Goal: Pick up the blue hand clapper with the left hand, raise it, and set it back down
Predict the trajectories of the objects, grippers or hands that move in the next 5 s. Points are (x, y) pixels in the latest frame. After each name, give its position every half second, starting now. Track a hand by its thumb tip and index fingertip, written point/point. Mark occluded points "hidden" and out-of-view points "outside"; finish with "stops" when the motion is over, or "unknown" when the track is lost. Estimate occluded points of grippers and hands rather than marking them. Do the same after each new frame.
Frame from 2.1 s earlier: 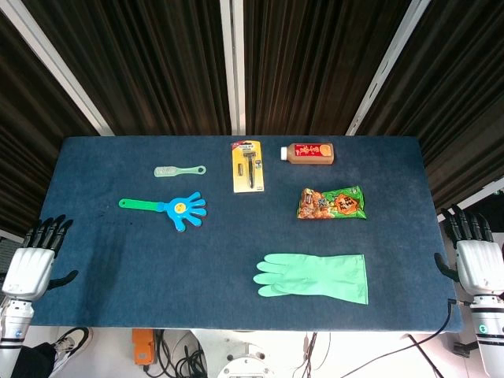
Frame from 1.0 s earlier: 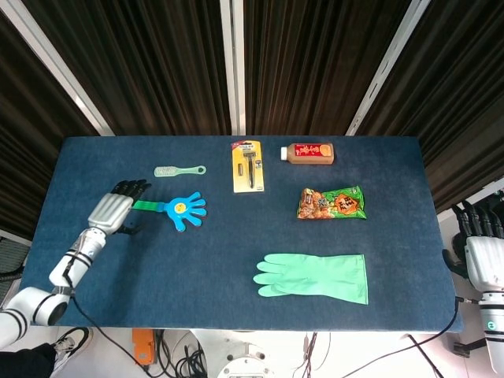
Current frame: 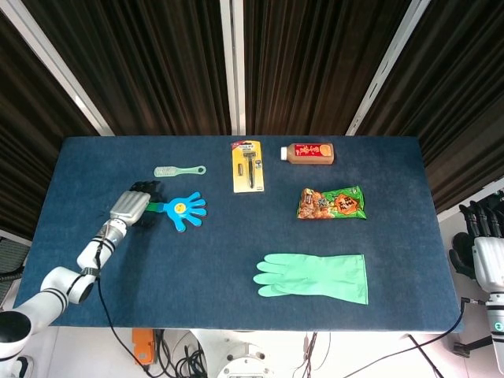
blue hand clapper with green handle: (169, 209) (170, 211) (170, 206) (167, 203) (161, 199) (155, 192) (149, 189) (149, 191) (151, 192) (149, 187) (137, 174)
left hand: (155, 220)/(161, 194) (155, 221)/(162, 200) (152, 218)/(158, 203) (148, 218)/(152, 205) (147, 218)/(150, 205) (147, 216)/(148, 201) (145, 217)/(145, 199) (144, 216)/(144, 199) (145, 213)/(146, 200) (147, 208)/(149, 199) (144, 202)/(147, 197)

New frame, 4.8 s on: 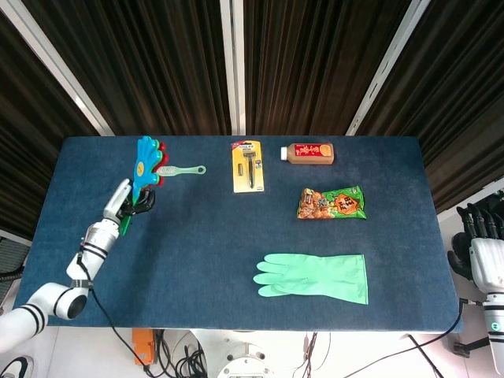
blue hand clapper with green handle: (142, 177) (130, 169) (150, 209) (159, 199) (139, 170) (147, 193) (160, 216) (143, 189) (143, 186) (166, 225) (171, 224)
left hand: (147, 202)/(149, 198) (140, 202)/(144, 197) (141, 220)/(145, 215) (152, 216)/(153, 211) (148, 200)/(150, 195) (146, 215)/(148, 208) (148, 231)/(149, 223) (145, 213)/(147, 207) (148, 212)/(151, 206) (154, 238)/(155, 230) (158, 237)/(160, 228)
right hand: (450, 251)/(458, 207) (446, 252)/(454, 208) (447, 253)/(454, 209) (446, 253)/(453, 209) (446, 254)/(453, 211) (447, 256)/(454, 213) stops

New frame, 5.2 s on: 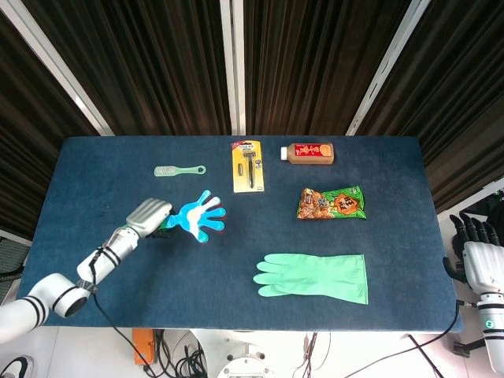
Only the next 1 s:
blue hand clapper with green handle: (179, 220) (185, 231) (184, 229)
left hand: (168, 235)/(169, 225) (176, 246)/(193, 202) (143, 234)/(157, 183)

